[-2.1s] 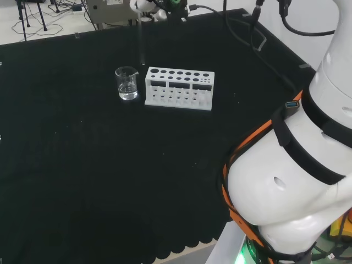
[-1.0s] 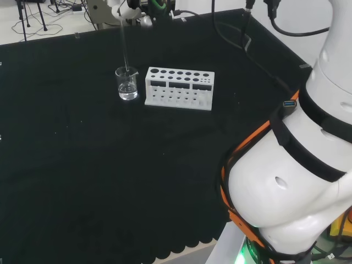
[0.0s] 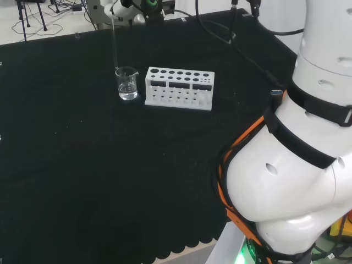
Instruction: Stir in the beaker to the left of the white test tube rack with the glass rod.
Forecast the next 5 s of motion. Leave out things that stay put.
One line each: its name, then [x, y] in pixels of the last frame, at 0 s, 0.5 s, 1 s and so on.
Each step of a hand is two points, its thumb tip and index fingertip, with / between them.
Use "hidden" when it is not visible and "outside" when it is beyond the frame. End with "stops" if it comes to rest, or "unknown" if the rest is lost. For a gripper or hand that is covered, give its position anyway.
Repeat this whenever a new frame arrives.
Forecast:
glass rod: [114, 36] [115, 34] [121, 33] [127, 31] [129, 31] [129, 34] [130, 37] [130, 38] [129, 46] [128, 53] [130, 59]
five-fingered robot hand: [115, 12]/[110, 15] [118, 12]/[112, 14] [125, 13]/[119, 16] [131, 11]/[125, 14] [132, 12]/[127, 14] [132, 14]/[127, 17] [134, 17]/[128, 20] [133, 19]/[128, 21] [132, 26]/[127, 29] [131, 33]/[126, 36] [132, 39]/[127, 42]

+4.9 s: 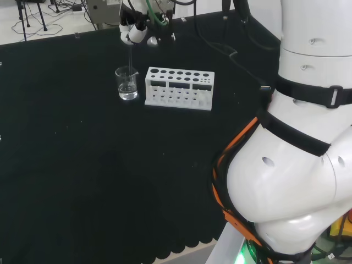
glass rod: [130, 59] [129, 58] [123, 61] [122, 58] [132, 55] [134, 58] [133, 57] [131, 57] stops
five-fingered robot hand: [133, 39]/[128, 42] [131, 38]/[126, 41] [123, 41]/[119, 44] [124, 38]/[119, 41] [135, 35]/[130, 38] [138, 38]/[133, 41] [135, 37]/[130, 40] [132, 36]/[128, 39] stops

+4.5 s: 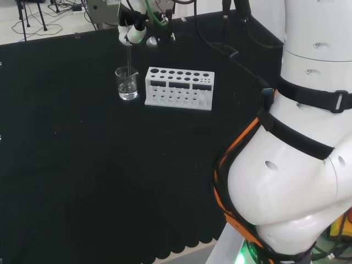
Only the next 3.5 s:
glass rod: [129, 60] [129, 58] [129, 56] [128, 57] [122, 59] [118, 56] [122, 55] [124, 54]
five-fingered robot hand: [131, 40]/[127, 43] [130, 38]/[126, 41] [129, 35]/[125, 38] [128, 37]/[123, 40] [121, 38]/[116, 41] [117, 36]/[113, 39] [121, 35]/[117, 37] [124, 34]/[119, 37]

